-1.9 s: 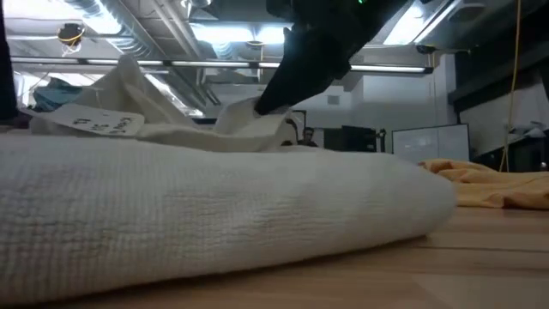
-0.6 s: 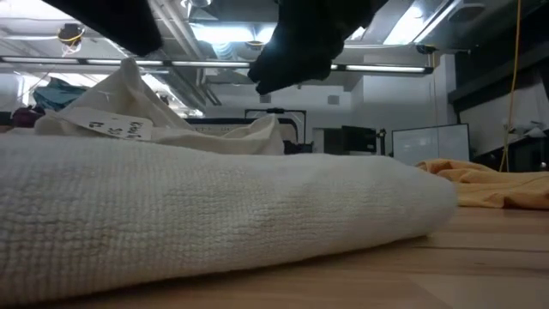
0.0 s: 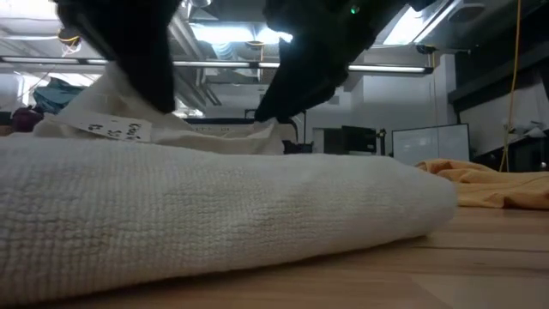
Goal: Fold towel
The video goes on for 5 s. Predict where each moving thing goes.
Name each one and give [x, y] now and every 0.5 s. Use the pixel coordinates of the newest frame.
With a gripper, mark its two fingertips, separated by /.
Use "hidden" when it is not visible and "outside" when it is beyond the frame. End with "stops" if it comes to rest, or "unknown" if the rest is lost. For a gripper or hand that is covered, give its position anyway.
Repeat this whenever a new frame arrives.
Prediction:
white towel: [193, 196] [184, 200] [176, 204] [176, 203] [172, 207] stops
left gripper: [163, 112]/[172, 109] [90, 138]/[99, 134] [17, 163]/[26, 160] [3, 136]/[8, 131] [3, 121]/[12, 116] outside outside outside outside outside [84, 89]/[104, 85]
right gripper: [256, 117]/[263, 121] [263, 136]/[270, 140] [270, 154]/[276, 159] [298, 150]/[305, 155] [304, 138]/[315, 143] [303, 134]/[315, 139] [302, 134]/[318, 140] [305, 137]/[323, 142] [306, 138]/[325, 143] [309, 140]/[330, 145] [312, 142]/[335, 146]

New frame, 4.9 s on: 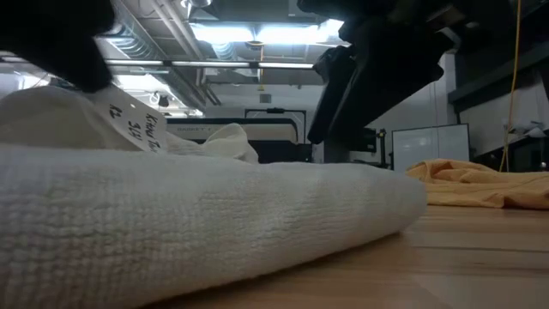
white towel: [172, 208] [172, 208] [172, 208] [172, 208] [171, 207] [170, 206] [163, 202] [145, 198] [137, 197] [131, 195] [126, 194]
left gripper: [89, 92]/[106, 84] [66, 80]/[100, 86] [39, 74]/[88, 91] [6, 78]/[67, 101] [19, 142]/[65, 127] [48, 145]/[65, 139] outside outside outside outside outside
right gripper: [312, 142]/[335, 146] [312, 142]/[335, 146] [309, 139]/[331, 142] [302, 133]/[321, 131] [296, 130]/[318, 128] [296, 130]/[315, 127] [296, 130]/[314, 127] [296, 130]/[314, 127] [261, 107]/[275, 115] [218, 79]/[225, 99] [174, 50]/[176, 84]

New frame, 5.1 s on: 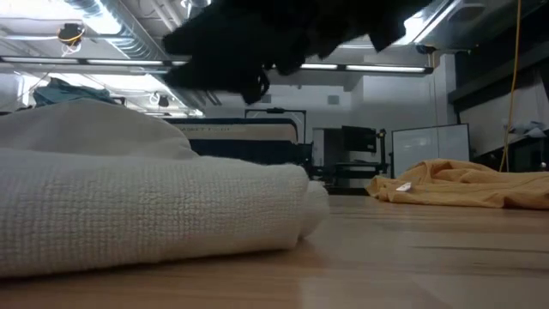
white towel: [124, 194] [122, 199] [119, 203] [117, 204] [116, 205] [116, 205] [116, 205] [142, 211] [211, 207] [264, 204] [264, 204]
left gripper: outside outside [36, 168]/[46, 164] [28, 148]/[38, 144] [22, 131]/[31, 128] outside outside outside outside outside outside
right gripper: [166, 45]/[166, 81] [179, 120]/[188, 139] [186, 155]/[199, 165] [183, 131]/[194, 144] [184, 115]/[194, 129] [206, 131]/[211, 138] [156, 113]/[163, 121] [216, 185]/[235, 192] [304, 189]/[332, 194] [347, 172]/[377, 174] [365, 144]/[393, 149]

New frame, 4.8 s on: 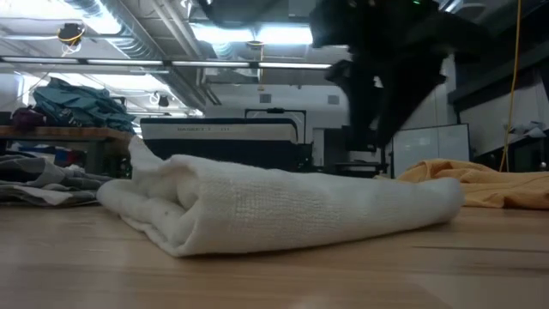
white towel: [264, 204] [264, 204] [264, 204] [264, 204] [265, 207] [266, 210] [268, 212] [270, 213] [274, 206] [260, 172] [217, 134]
left gripper: outside outside [255, 132]/[280, 112] [251, 140]/[279, 116] [231, 182]/[265, 149] [210, 224]/[251, 181] [220, 249]/[246, 207] [230, 256]/[243, 226] [215, 232]/[226, 218] [197, 126]/[212, 118] [166, 27]/[180, 23]
right gripper: [356, 144]/[380, 147] [379, 144]/[413, 152] [402, 143]/[445, 158] [393, 139]/[439, 152] [403, 155]/[452, 171] [413, 171]/[466, 189] [428, 190]/[476, 215] [444, 209]/[475, 229] [469, 196]/[481, 203] [469, 128]/[482, 136] [402, 84]/[411, 92]

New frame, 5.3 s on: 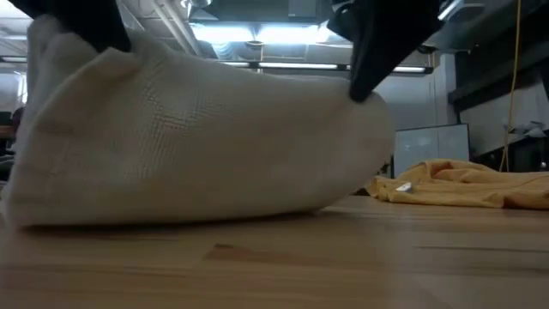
white towel: [196, 135] [162, 132] [158, 129] [203, 129] [244, 103] [196, 103] [187, 102] [236, 99] [266, 103] [249, 103] [235, 102]
left gripper: [112, 55]/[125, 49] [106, 43]/[119, 38] [121, 43]/[133, 38] [112, 66]/[126, 61] outside outside outside outside outside outside outside
right gripper: [354, 94]/[360, 101] [311, 76]/[317, 82] [286, 66]/[292, 72] [346, 74]/[353, 80] outside outside [341, 15]/[352, 21] outside outside outside outside

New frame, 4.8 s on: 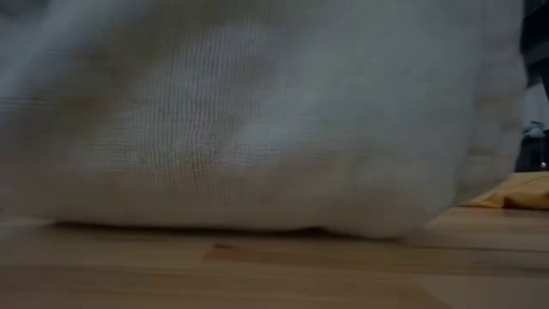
white towel: [249, 103] [214, 101] [214, 105] [214, 109] [202, 121] [172, 146] [150, 153] [133, 165] [131, 167] stops
left gripper: outside outside outside outside outside [67, 72]/[77, 69] [63, 81]/[72, 76] [22, 84]/[33, 80] [42, 67]/[52, 63] [68, 74]/[79, 70] [105, 117]/[117, 113]
right gripper: outside outside outside outside outside [309, 78]/[317, 82] [282, 102]/[289, 106] [284, 150]/[293, 153] [288, 145]/[296, 147] [276, 127]/[282, 134] [238, 89]/[243, 110]

